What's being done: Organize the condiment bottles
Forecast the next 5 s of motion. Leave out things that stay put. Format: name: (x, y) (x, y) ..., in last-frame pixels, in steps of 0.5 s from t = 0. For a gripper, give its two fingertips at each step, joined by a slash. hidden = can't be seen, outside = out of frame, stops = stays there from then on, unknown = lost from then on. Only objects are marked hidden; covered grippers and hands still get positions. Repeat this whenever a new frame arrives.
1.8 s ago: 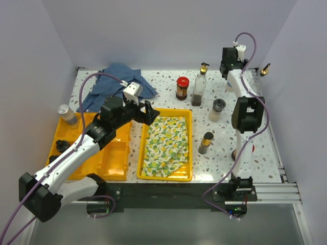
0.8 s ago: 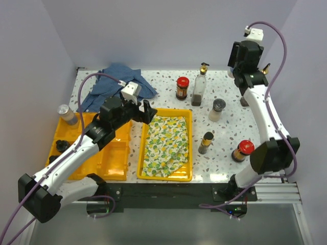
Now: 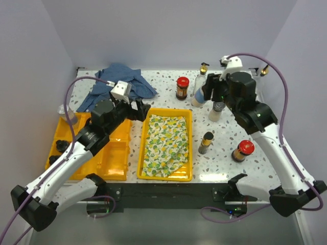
silver-lid shaker with blue label: (201, 96) (149, 94) (136, 97) (137, 102) (137, 103) (137, 103) (137, 103) (137, 103) (137, 103) hidden hidden
robot's left gripper: (133, 99)/(149, 104) (99, 98)/(118, 98) (91, 100)/(110, 97) (90, 100)/(109, 97) (91, 100)/(110, 97) (98, 100)/(118, 97) (117, 90)/(135, 90) (126, 92)/(143, 93) (131, 95)/(142, 96) (120, 93)/(131, 93) (94, 91)/(106, 85)
robot's right gripper: (203, 86)/(217, 85) (147, 85)/(159, 80) (128, 91)/(138, 85) (131, 95)/(141, 89) (131, 100)/(144, 93) (137, 90)/(155, 86) (160, 97)/(179, 93) stops

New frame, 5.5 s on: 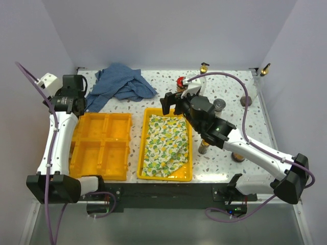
robot's left gripper: (60, 112)/(69, 102) (59, 121)/(66, 110) (57, 123)/(64, 112) (57, 126)/(63, 115) (55, 127)/(63, 114) (53, 115)/(65, 99) (103, 90)/(120, 87) (137, 102)/(152, 108) (135, 102)/(151, 108) (133, 100)/(149, 106) (158, 111)/(170, 121)
robot's right gripper: (161, 99)/(180, 94) (161, 99)/(180, 94) (160, 99)/(179, 94) (160, 99)/(179, 94) (161, 99)/(180, 94) (161, 100)/(179, 94) (164, 97)/(183, 96) (181, 110)/(201, 114) (208, 130)/(227, 136) (199, 135)/(216, 136) (201, 126)/(220, 125)

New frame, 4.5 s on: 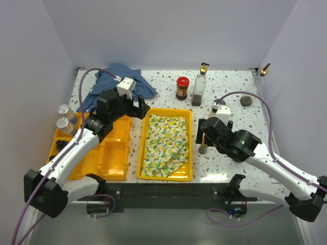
slim gold bottle with black cap: (206, 143) (206, 143) (206, 143) (206, 143) (206, 143) (204, 140) hidden hidden hidden hidden (93, 117)
robot's left gripper: (133, 100)/(149, 106) (160, 112)/(172, 123) (196, 120)/(205, 134) (209, 127)/(215, 141) (207, 131)/(213, 143) (208, 132)/(212, 139) (195, 110)/(202, 116) (124, 90)/(134, 90) (84, 104)/(93, 100) (83, 110)/(91, 107) (84, 112)/(92, 108)
robot's right gripper: (199, 135)/(216, 136) (202, 125)/(221, 124) (231, 122)/(248, 118) (245, 124)/(262, 120) (250, 125)/(267, 121) (246, 126)/(264, 122) (235, 128)/(252, 124) (228, 129)/(245, 125) (220, 131)/(236, 126) (217, 133)/(232, 127) (216, 133)/(231, 128)

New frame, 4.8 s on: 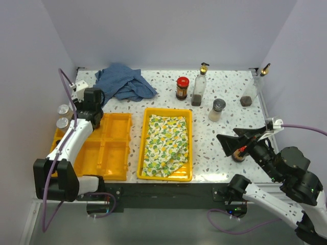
red-lid sauce jar: (243, 151) (243, 151) (243, 151) (243, 151) (243, 151) (243, 151) (243, 151) (244, 151) (234, 143) (216, 137) (209, 136)
robot's left gripper: (84, 111)/(91, 107) (80, 115)/(96, 107) (78, 96)/(97, 87) (117, 89)/(135, 92) (145, 110)/(157, 120) stops
robot's right gripper: (216, 133)/(232, 128) (216, 133)/(231, 128) (208, 132)/(224, 128) (205, 133)/(224, 139) (222, 129)/(237, 143) (235, 134)/(249, 149) (242, 136)/(254, 152) (242, 144)/(252, 154) (223, 136)/(237, 141) (208, 132)/(220, 135) (201, 133)/(218, 136)

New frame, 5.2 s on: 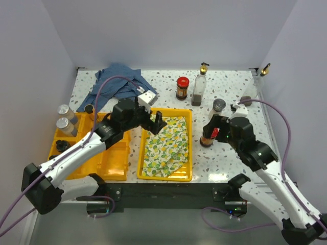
robot's left gripper: (153, 112)/(167, 123) (194, 119)/(207, 134) (207, 123)/(218, 137) (207, 127)/(215, 138) (189, 120)/(201, 128) (140, 105)/(156, 104) (94, 129)/(106, 119) (77, 138)/(87, 126) (75, 142)/(84, 130) stops
robot's right gripper: (204, 127)/(221, 130) (234, 120)/(250, 122) (267, 132)/(281, 134) (267, 132)/(282, 134) (261, 130)/(277, 133) (249, 128)/(265, 131) (236, 127)/(252, 129) (234, 126)/(251, 128) (229, 126)/(246, 128) stops

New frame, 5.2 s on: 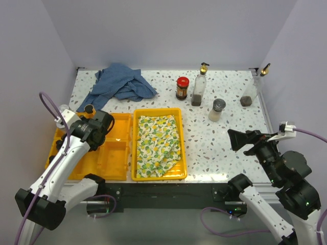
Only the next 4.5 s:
robot's left gripper: (76, 144)/(86, 132) (78, 146)/(88, 133) (76, 145)/(86, 134) (82, 148)/(93, 138) (82, 145)/(96, 130) (78, 124)/(92, 109) (97, 94)/(116, 87) (152, 80)/(168, 84) (171, 77)/(184, 83) (178, 78)/(190, 85)

